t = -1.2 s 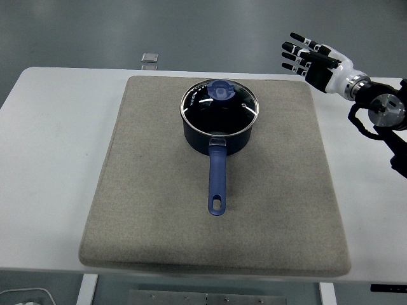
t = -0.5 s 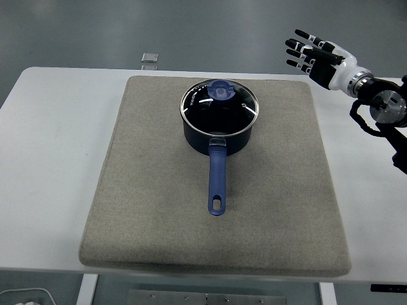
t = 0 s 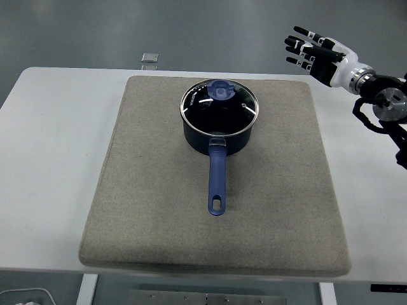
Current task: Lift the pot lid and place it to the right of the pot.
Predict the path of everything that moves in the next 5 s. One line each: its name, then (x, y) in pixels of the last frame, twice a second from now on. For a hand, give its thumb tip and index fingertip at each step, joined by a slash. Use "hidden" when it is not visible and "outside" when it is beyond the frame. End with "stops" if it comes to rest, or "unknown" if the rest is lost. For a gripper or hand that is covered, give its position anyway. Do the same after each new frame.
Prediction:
glass pot lid with blue knob: (219, 107) (219, 107) (219, 107) (219, 107) (219, 107) (219, 107) (219, 107) (219, 107) (218, 108) (220, 104) (261, 86)
white and black robot hand: (286, 41)/(294, 28) (271, 50)/(279, 29) (255, 58)/(256, 25) (250, 80)/(235, 42) (244, 100)/(214, 70) (238, 102)/(209, 74) (235, 104)/(209, 80) (231, 103)/(206, 81) (228, 104)/(205, 84) (228, 100)/(205, 82) (271, 80)/(252, 65)

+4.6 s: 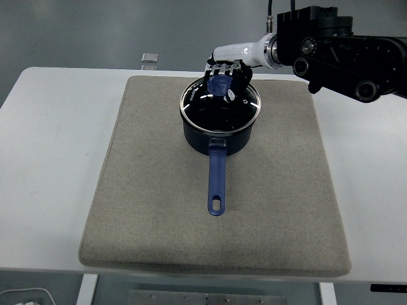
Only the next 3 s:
glass pot lid with blue knob: (220, 104) (270, 82) (306, 107) (298, 122) (291, 130) stops
white and black robot hand: (228, 99)/(205, 81) (280, 76)/(262, 62) (316, 102)/(301, 88) (303, 118)/(290, 103) (292, 123)/(279, 101) (274, 98)/(264, 64) (254, 67)/(254, 34)

